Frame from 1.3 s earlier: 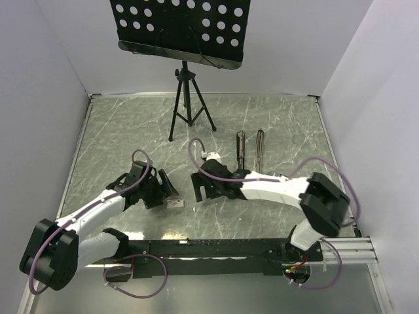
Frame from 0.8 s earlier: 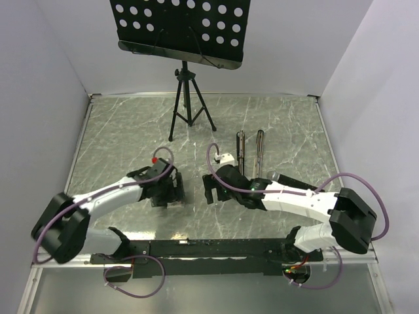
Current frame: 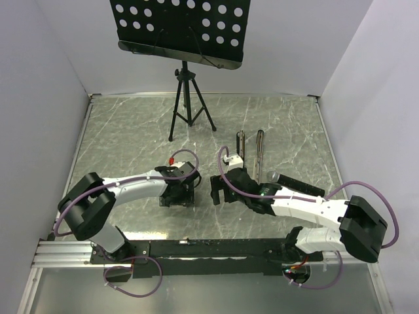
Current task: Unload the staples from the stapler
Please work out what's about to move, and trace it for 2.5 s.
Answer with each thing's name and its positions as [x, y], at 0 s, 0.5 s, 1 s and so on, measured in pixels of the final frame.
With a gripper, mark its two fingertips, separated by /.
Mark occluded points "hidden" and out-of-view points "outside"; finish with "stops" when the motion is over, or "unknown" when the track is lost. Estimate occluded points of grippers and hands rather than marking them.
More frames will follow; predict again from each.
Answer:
robot's left gripper: [169, 205]/[188, 204] [173, 205]/[186, 205] [168, 206]/[188, 205] [171, 206]/[182, 206] [165, 203]/[188, 202] [172, 165]/[190, 164]
robot's right gripper: [212, 194]/[232, 188] [212, 194]/[232, 188] [212, 194]/[232, 188] [212, 194]/[232, 188] [213, 192]/[232, 187] [220, 177]/[240, 170]

